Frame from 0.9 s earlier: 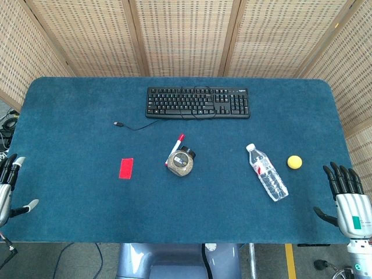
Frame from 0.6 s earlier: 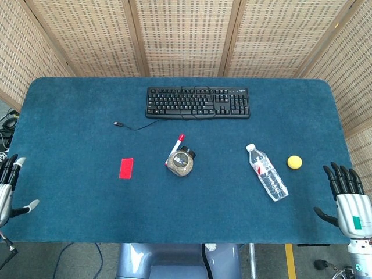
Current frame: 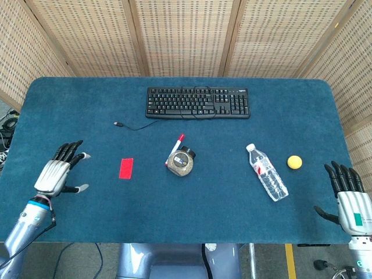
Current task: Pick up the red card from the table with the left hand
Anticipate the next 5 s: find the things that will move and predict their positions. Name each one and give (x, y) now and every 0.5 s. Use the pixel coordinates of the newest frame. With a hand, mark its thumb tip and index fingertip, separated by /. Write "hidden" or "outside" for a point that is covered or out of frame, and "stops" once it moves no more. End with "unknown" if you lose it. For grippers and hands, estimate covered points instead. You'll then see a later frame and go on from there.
left robot hand: (88, 185)/(90, 157) (105, 178)/(108, 156) (115, 180)/(119, 159) (120, 180)/(124, 159) (124, 180)/(128, 159) (126, 178)/(130, 157) (125, 172)/(127, 151) (123, 178)/(126, 158) (125, 180)/(126, 166) stops
right robot hand: (315, 207)/(325, 165) (315, 206)/(325, 164) (317, 205)/(328, 163) (318, 205)/(330, 163) (319, 204)/(332, 162) stops

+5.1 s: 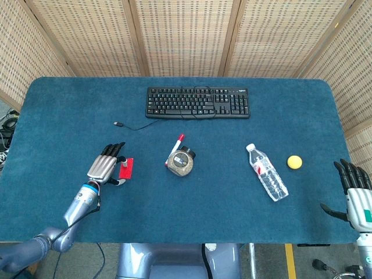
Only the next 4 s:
red card: (126, 168) (126, 168) (126, 166) (126, 167) (126, 167) (127, 166) (127, 162) (127, 137) (137, 143)
left robot hand: (125, 180)/(126, 166) (126, 177)/(126, 166) (126, 173)/(126, 166) (127, 174)/(125, 170) (127, 173)/(123, 172) (127, 171)/(122, 171) (126, 159)/(121, 158) (127, 135)/(124, 134) (136, 142)/(132, 140)

